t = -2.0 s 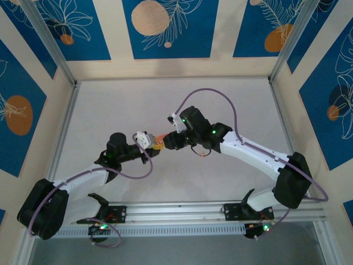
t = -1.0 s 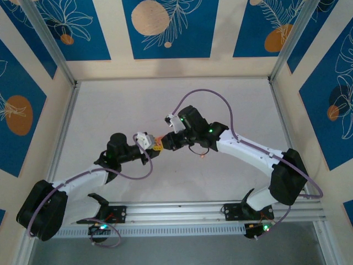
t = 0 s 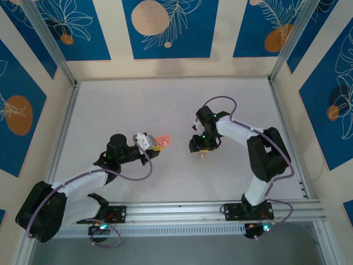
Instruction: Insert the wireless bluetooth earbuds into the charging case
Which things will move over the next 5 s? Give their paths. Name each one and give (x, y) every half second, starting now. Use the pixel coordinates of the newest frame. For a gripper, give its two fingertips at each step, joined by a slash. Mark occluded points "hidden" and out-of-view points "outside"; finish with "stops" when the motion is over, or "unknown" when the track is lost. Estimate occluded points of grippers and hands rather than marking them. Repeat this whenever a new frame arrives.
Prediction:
pink earbud: (202, 156) (202, 156) (202, 157) (202, 158) (199, 160) (197, 162) (197, 162) (196, 163) (196, 163) (196, 163) hidden
robot's right gripper: (193, 151)/(202, 151) (193, 154)/(202, 152) (198, 159)/(206, 157) (198, 158)/(203, 157) (195, 159)/(200, 158) (194, 163)/(198, 162) (194, 157)/(202, 155) (194, 159)/(198, 158) (193, 161)/(198, 160) (195, 161)/(197, 160) (189, 135)/(190, 134)

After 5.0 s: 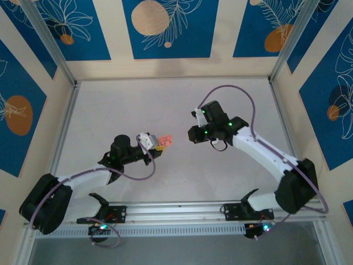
pink charging case: (164, 141) (167, 137) (167, 136) (167, 136) (168, 135) (167, 134) (162, 130) (150, 127) (140, 127) stops
pink earbud: (163, 142) (165, 139) (166, 138) (166, 137) (166, 137) (165, 136) (160, 133) (149, 130) (140, 129) stops
pink earbud: hidden hidden (172, 134) (172, 135) (172, 136) (173, 142) (174, 152) (176, 150) (176, 151) (176, 155) (176, 155)
robot's left gripper: (164, 144)/(165, 146) (167, 140)/(169, 142) (167, 138)/(169, 141) (168, 137)/(169, 140) (168, 137)/(169, 140) (167, 137)/(169, 140) (162, 133)/(164, 136) (146, 130)/(149, 131) (137, 130)/(140, 132) stops
robot's right gripper: (190, 136)/(191, 136) (176, 130)/(177, 129) (174, 133)/(175, 132) (174, 133)/(175, 132) (174, 134)/(176, 133) (173, 137)/(177, 134) (177, 140)/(183, 138) (175, 148)/(183, 147) (168, 147)/(175, 145) (173, 155)/(178, 152) (174, 153)/(181, 150)

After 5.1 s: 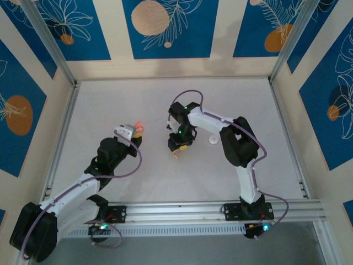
pink charging case: (138, 128) (138, 128) (138, 128) (139, 129) (146, 131) (152, 133) (158, 135) (160, 134) (160, 132) stops
pink earbud: (138, 130) (138, 130) (138, 130) (139, 131) (145, 133) (152, 135) (157, 137) (159, 135) (159, 134) stops
pink earbud: (176, 155) (176, 155) (177, 157) (177, 157) hidden hidden hidden (164, 131) (164, 132) (164, 132) hidden
robot's left gripper: (136, 132)/(140, 133) (136, 131)/(139, 133) (136, 131)/(139, 133) (136, 131)/(139, 133) (140, 135)/(143, 137) (150, 139)/(152, 140) (160, 137)/(161, 139) (161, 136)/(163, 138) (161, 135)/(163, 137) stops
robot's right gripper: (173, 151)/(181, 149) (172, 155)/(179, 153) (174, 156)/(179, 153) (175, 156)/(180, 154) (178, 158)/(181, 156) (175, 139)/(179, 139) (167, 129)/(170, 129) (164, 125)/(166, 124) (164, 126)/(166, 125) (163, 129)/(167, 127) (162, 129)/(169, 125)

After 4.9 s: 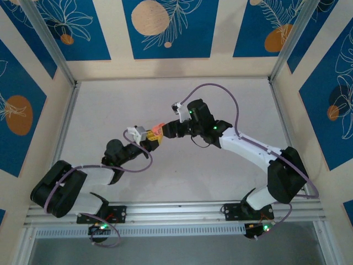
robot's right gripper: (162, 130)/(169, 126) (168, 124)/(173, 121) (169, 129)/(173, 127) (169, 131)/(171, 130) (170, 131)/(171, 131) (169, 132)/(170, 132) (168, 136)/(169, 136) (166, 136)/(167, 136) stops

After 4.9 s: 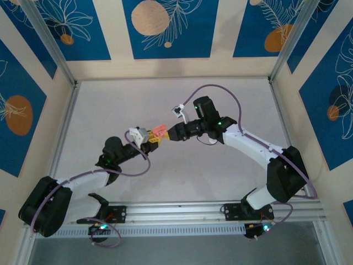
pink charging case: (159, 131) (161, 132) (162, 133) (162, 135) (163, 134) (164, 132) (163, 132) (158, 131) (142, 131) stops
pink earbud: (158, 133) (159, 134) (160, 135) (161, 137) (162, 137) (162, 135) (162, 135) (157, 133) (142, 133) stops
pink earbud: (163, 135) (164, 135) (164, 135) (165, 135) (165, 136) (166, 137) (174, 155) (175, 155) (175, 155) (176, 155) hidden
robot's left gripper: (159, 134)/(161, 137) (160, 135)/(162, 137) (164, 139)/(166, 142) (164, 139)/(166, 142) (164, 137)/(166, 140) (164, 135)/(166, 138) (163, 135)/(165, 138) (156, 134)/(158, 136) (141, 134)/(144, 135) stops
robot's right gripper: (165, 136)/(167, 135) (165, 136)/(167, 135) (165, 135)/(166, 134) (165, 135)/(166, 135) (165, 136)/(167, 136) (166, 137)/(167, 137) (166, 135)/(168, 134) (175, 139)/(180, 139) (171, 154)/(177, 150) (170, 156)/(175, 151) (172, 156)/(175, 152)

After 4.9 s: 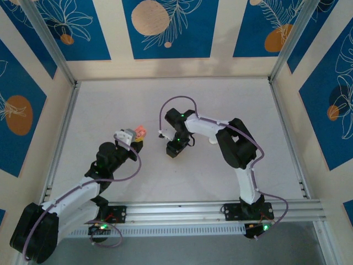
pink charging case: (141, 132) (141, 133) (142, 133) (147, 134) (156, 135) (162, 133) (162, 130) (161, 128) stops
pink earbud: (140, 134) (141, 135) (141, 135) (146, 136) (155, 137) (160, 135) (161, 132) (160, 130) stops
pink earbud: hidden hidden (178, 152) (176, 145) (174, 133) (170, 128) (167, 126) (166, 124) (166, 125) (166, 125) (165, 128)
robot's left gripper: (138, 135)/(141, 137) (139, 136)/(142, 137) (139, 137)/(142, 138) (144, 138)/(146, 139) (154, 140)/(156, 141) (163, 135)/(164, 137) (163, 133)/(164, 135) (162, 131)/(164, 133) stops
robot's right gripper: (171, 156)/(175, 152) (173, 155)/(175, 153) (176, 152)/(176, 151) (179, 145)/(179, 145) (179, 129)/(179, 129) (172, 126)/(172, 126) (169, 123)/(169, 123) (169, 121)/(169, 121) (169, 122)/(169, 122) (169, 123)/(169, 123) (168, 126)/(168, 126)

